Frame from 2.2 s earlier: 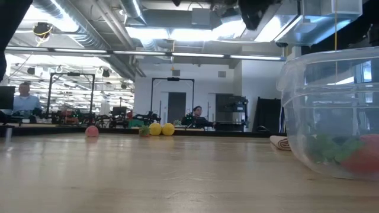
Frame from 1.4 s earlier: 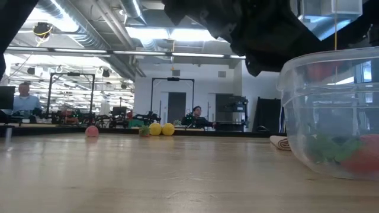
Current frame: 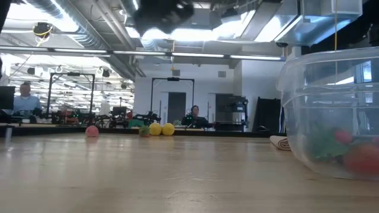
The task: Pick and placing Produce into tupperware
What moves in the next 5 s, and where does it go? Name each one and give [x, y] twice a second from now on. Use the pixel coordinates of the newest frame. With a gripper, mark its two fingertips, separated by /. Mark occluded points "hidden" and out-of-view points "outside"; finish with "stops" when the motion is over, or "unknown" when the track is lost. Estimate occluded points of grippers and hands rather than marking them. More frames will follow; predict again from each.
robot's left gripper: [139, 30]/outside [53, 76]/outside outside outside outside outside outside outside outside outside [175, 67]/[172, 60]
robot's right gripper: outside/[277, 2] outside/[275, 3] outside/[272, 6] stops

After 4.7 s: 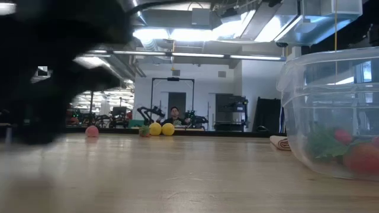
red strawberry: [339, 137] [339, 137] [341, 141] [343, 148] stops
robot's left gripper: [39, 140]/[17, 139] [244, 18]/[245, 9] [317, 27]/[321, 15] [306, 41]/[310, 16] [226, 53]/[209, 18] [199, 40]/outside [160, 54]/outside [127, 9]/outside outside outside outside
robot's right gripper: outside/[270, 7] outside/[271, 7] outside/[271, 7] outside/[272, 8] outside/[272, 8] outside/[279, 11] [265, 0]/[271, 9] outside/[269, 9] outside/[259, 3] outside/[255, 3] outside/[255, 6]

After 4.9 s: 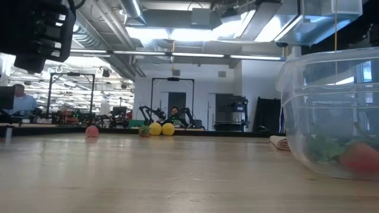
robot's right gripper: outside/[255, 6] outside/[255, 6] outside/[254, 6] outside/[253, 7] [233, 8]/[246, 18] stops

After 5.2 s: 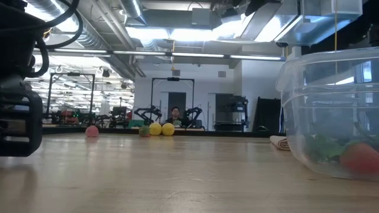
robot's left gripper: outside outside outside outside outside [101, 87]/[96, 85] [248, 40]/[248, 39] [289, 10]/[289, 9] [224, 2]/[224, 2] [189, 21]/[188, 15] [150, 73]/[153, 65]
robot's right gripper: [234, 7]/[245, 17] [234, 7]/[245, 17] [234, 7]/[245, 17] [234, 7]/[245, 17] [234, 7]/[245, 17] [235, 4]/[245, 16] [236, 5]/[244, 16] [243, 4]/[250, 17] [239, 2]/[246, 16] [224, 6]/[235, 16] [216, 32]/[227, 36]

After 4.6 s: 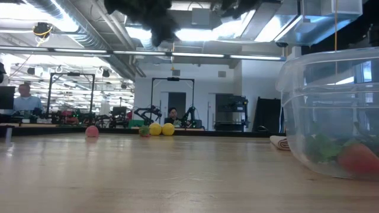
pink strawberry: [92, 131] [92, 131] [92, 131] [92, 131] [90, 131] [98, 129] [129, 107] [178, 40] [186, 23] stops
robot's left gripper: [182, 36]/[181, 28] [139, 81]/[145, 73] [109, 108]/[118, 109] [90, 129]/[100, 130] [92, 135]/[99, 136] [87, 134]/[90, 135] [131, 119]/[133, 117] [187, 33]/[186, 28] [189, 27]/[190, 23] stops
robot's right gripper: [222, 10]/[234, 19] [214, 38]/[225, 40] [213, 40]/[223, 42] [214, 40]/[224, 42] [214, 40]/[223, 41] [215, 40]/[224, 42] [232, 23]/[243, 31] outside/[275, 8] outside/[254, 22] outside/[213, 23] [186, 10]/[193, 39]

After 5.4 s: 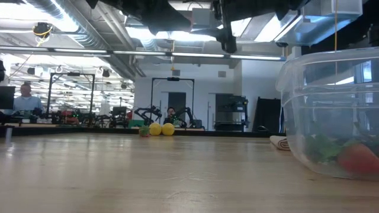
robot's right gripper: [183, 3]/[189, 33] [183, 10]/[186, 27] [183, 12]/[185, 24] [183, 11]/[185, 24] [183, 10]/[185, 23] [182, 8]/[185, 27] [182, 11]/[186, 29] [183, 14]/[187, 31] [183, 16]/[187, 32] [183, 16]/[187, 33] [184, 21]/[186, 28]

